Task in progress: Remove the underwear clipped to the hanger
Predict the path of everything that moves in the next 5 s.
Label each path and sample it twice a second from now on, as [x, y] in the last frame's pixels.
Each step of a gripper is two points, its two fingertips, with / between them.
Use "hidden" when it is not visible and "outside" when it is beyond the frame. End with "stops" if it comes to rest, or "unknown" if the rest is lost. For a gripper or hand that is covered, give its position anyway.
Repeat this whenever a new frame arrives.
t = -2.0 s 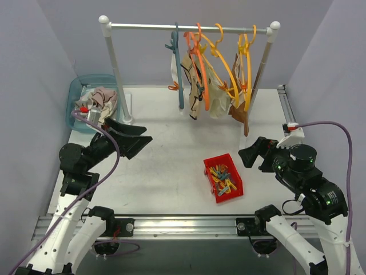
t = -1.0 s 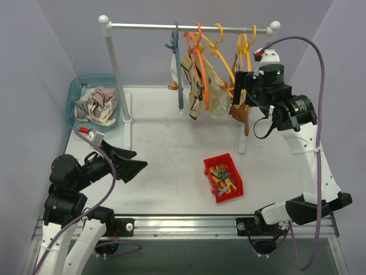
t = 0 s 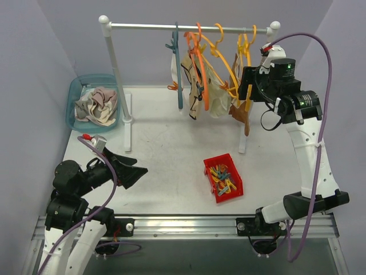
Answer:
yellow hanger: [246, 68] [246, 68] [246, 68] [246, 68] [247, 67] [249, 67] [245, 96] [241, 126] [235, 146] [222, 151] [214, 151]
brown underwear: [239, 100] [239, 100] [238, 99] [237, 97] [237, 96] [239, 95] [233, 124] [227, 152] [215, 172] [204, 178] [207, 180]
yellow clothespin: [241, 49] [241, 49] [241, 49] [238, 49] [239, 48] [240, 46] [233, 77] [221, 107] [208, 128] [193, 136] [188, 140]
orange clothespin: hidden hidden hidden [245, 87] [245, 87] [247, 89] [245, 121] [242, 156] [239, 182] [230, 184] [224, 179]
yellow hanger: [220, 65] [219, 65] [217, 65] [215, 66] [215, 66] [214, 66] [214, 66] [213, 66] [209, 64] [211, 59] [213, 61]
pale green underwear: [216, 91] [216, 91] [214, 91] [212, 90] [210, 90] [209, 89] [209, 90] [209, 89] [208, 87] [210, 84] [211, 85]
robot's left gripper: [137, 159]/[147, 168] [137, 162]/[147, 170] [137, 163]/[147, 170] [137, 163]/[147, 170] [138, 162]/[148, 170] [138, 161]/[148, 169] [139, 153]/[149, 160] [138, 151]/[148, 157] [135, 151]/[146, 158] [133, 152]/[145, 158] [140, 151]/[151, 152]
robot's right gripper: [240, 90]/[259, 90] [241, 94]/[255, 94] [239, 99]/[251, 99] [245, 97]/[248, 97] [247, 94]/[250, 93] [246, 101]/[249, 101] [251, 127]/[254, 127] [248, 173]/[251, 173] [239, 194]/[241, 193] [232, 196]/[233, 195] [227, 189]/[228, 189]

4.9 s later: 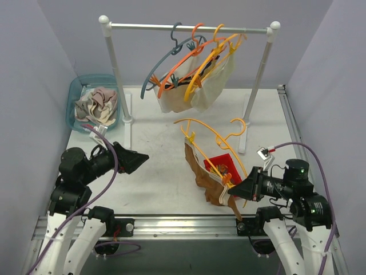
yellow hanger: [218, 151] [201, 150] [190, 146] [187, 147] [186, 148] [186, 148] [186, 148] [186, 146] [183, 145] stops
brown underwear: [208, 179] [201, 187] [197, 179] [194, 179] [194, 178] [195, 178] [192, 179] stops
yellow clothespin: [190, 138] [180, 145] [173, 138] [169, 142] [169, 142] [168, 141] [168, 141] [160, 147] [154, 164] [157, 174] [157, 174]
orange clothespin: [226, 179] [215, 179] [202, 173] [197, 175] [195, 176] [196, 176] [196, 175] [195, 174] [191, 172] [188, 171] [188, 169]
yellow hanger: [213, 61] [210, 64] [214, 65] [215, 66] [217, 65] [219, 65] [220, 64] stops
pale green underwear: [213, 84] [206, 88] [213, 85] [210, 87] [212, 86] [214, 87] [216, 89] stops
robot's left gripper: [137, 152]/[148, 154] [153, 149]/[165, 147] [154, 145]/[168, 140] [157, 140]/[172, 134] [158, 141]/[167, 138] [160, 142]/[169, 137] [164, 139]/[167, 137] [157, 140]/[160, 138] [148, 159]/[162, 152] [176, 162]/[189, 157] [186, 166]/[193, 163]
robot's right gripper: [229, 190]/[230, 190] [216, 188]/[218, 187] [205, 182]/[207, 181] [199, 184]/[201, 183] [199, 184]/[202, 183] [199, 184]/[202, 183] [200, 185]/[202, 184] [201, 182]/[204, 181] [197, 180]/[200, 179] [194, 179]/[197, 178] [194, 178]/[196, 177]

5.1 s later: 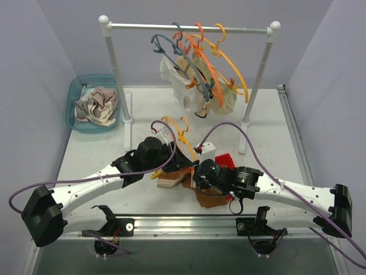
yellow hanger: [181, 143] [182, 142] [183, 141] [184, 141] [186, 138] [198, 135] [240, 103] [289, 91] [265, 98] [258, 92] [251, 71]
orange clothespin: [189, 169] [189, 168] [188, 166] [185, 163] [165, 182] [177, 196] stops
pale green underwear: [219, 88] [217, 88] [217, 88] [217, 88] [218, 88] [218, 88] [218, 88] [218, 88] [219, 88] [217, 88] [211, 89]
robot's left gripper: [187, 165]/[193, 163] [185, 166]/[194, 163] [190, 168]/[191, 167] [183, 165]/[183, 165] [154, 170]/[164, 168] [143, 166]/[160, 162] [135, 163]/[152, 158] [138, 164]/[156, 160] [140, 161]/[157, 158] stops
robot's right gripper: [194, 177]/[197, 176] [195, 176]/[197, 175] [196, 175]/[199, 174] [196, 175]/[199, 174] [198, 174]/[201, 173] [208, 181]/[211, 180] [244, 156]/[247, 155] [275, 144]/[279, 143] [266, 148]/[270, 148] [259, 141]/[262, 140] [249, 108]/[252, 107]

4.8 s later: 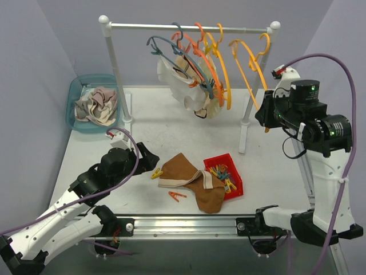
yellow hanger: [252, 76] [249, 61] [247, 62] [249, 65] [252, 67] [251, 67] [254, 66] [255, 64] stops
brown underwear: [192, 182] [192, 182] [192, 182] [192, 182] [192, 182] [192, 182] [193, 183] [184, 169] [131, 133] [96, 101] [98, 99]
robot's left gripper: [141, 161]/[158, 157] [141, 161]/[157, 157] [142, 161]/[158, 158] [161, 161]/[176, 162] [182, 169]/[195, 179] [187, 173]/[197, 186] [195, 180]/[195, 180] [193, 163]/[193, 163] [132, 122]/[132, 122] [82, 84]/[82, 84] [90, 76]/[91, 75]
robot's right gripper: [256, 115]/[259, 115] [249, 92]/[252, 92] [247, 99]/[250, 99] [248, 126]/[272, 130] [246, 155]/[268, 161] [244, 158]/[266, 163] [244, 159]/[266, 165] [244, 160]/[266, 165] [242, 162]/[263, 167] [235, 165]/[255, 168] [232, 169]/[251, 172]

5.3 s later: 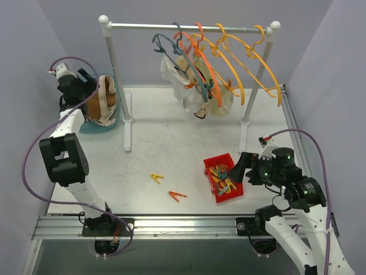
orange clothespin: [177, 196] [177, 196] [177, 196] [177, 196] [179, 196] [197, 190] [221, 181] [221, 182] [221, 182] [221, 182] hidden
robot's left gripper: [82, 90]/[95, 80] [78, 96]/[93, 86] [105, 139]/[120, 135] [110, 151]/[124, 146] [109, 152]/[123, 147] [108, 152]/[123, 146] [109, 152]/[124, 146] [109, 152]/[124, 146] [107, 152]/[122, 146] stops
robot's right gripper: [227, 174]/[246, 174] [202, 197]/[219, 184] [175, 193]/[190, 177] [172, 199]/[183, 185] [174, 200]/[177, 197] [196, 177]/[199, 175] [223, 170]/[227, 170] [211, 172]/[228, 167] [164, 187]/[175, 175] [150, 186]/[159, 175] [152, 181]/[159, 172]

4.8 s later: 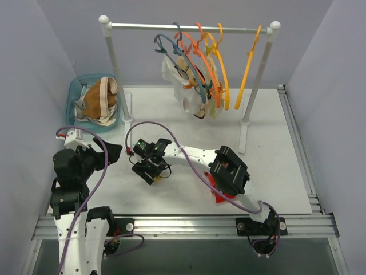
yellow clothespin: [156, 178] [157, 178] [165, 179] [190, 179] [222, 177] stops
robot's left gripper: [105, 152]/[121, 145] [105, 152]/[121, 145] [105, 152]/[120, 146] [105, 152]/[121, 145] [108, 152]/[123, 145] [113, 150]/[127, 144] [116, 149]/[130, 144] stops
robot's right gripper: [150, 183]/[159, 173] [153, 181]/[158, 175] [156, 181]/[160, 177] [184, 172]/[190, 168] [222, 172]/[229, 170] [217, 160]/[241, 157] [218, 109]/[235, 105] [219, 81]/[232, 78] [214, 90]/[225, 88] [219, 97]/[224, 96] [223, 93]/[226, 92]

